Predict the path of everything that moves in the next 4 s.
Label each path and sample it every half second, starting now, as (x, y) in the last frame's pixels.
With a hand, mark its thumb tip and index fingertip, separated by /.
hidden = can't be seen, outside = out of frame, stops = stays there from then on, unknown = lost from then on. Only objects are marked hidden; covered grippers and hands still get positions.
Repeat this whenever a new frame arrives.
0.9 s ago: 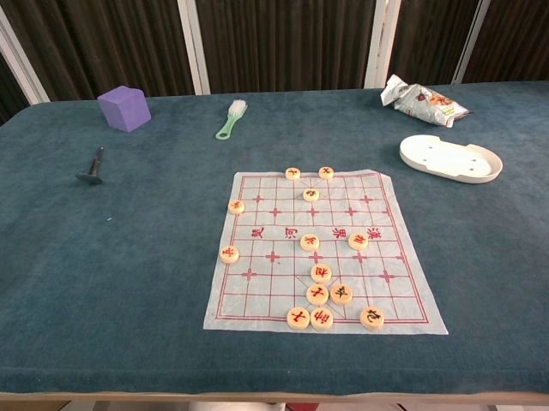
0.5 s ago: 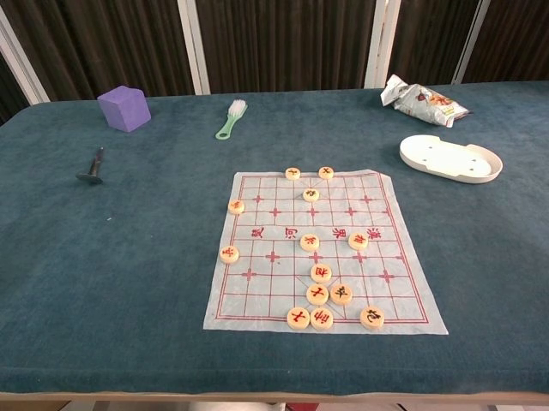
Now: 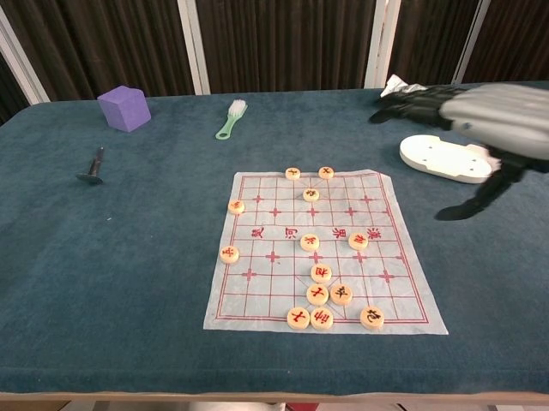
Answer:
round wooden xiangqi piece with red character: (310, 242) (310, 242) (310, 242) (310, 242) (312, 240) (316, 221) stops
silver and black robot hand: (437, 216)/(371, 121) (344, 241)/(310, 203) (322, 249)/(301, 226) (316, 253)/(302, 234) (316, 250)/(305, 233) (318, 231)/(309, 214) (319, 229)/(311, 213) (321, 228)/(297, 199) (483, 183)/(431, 90)

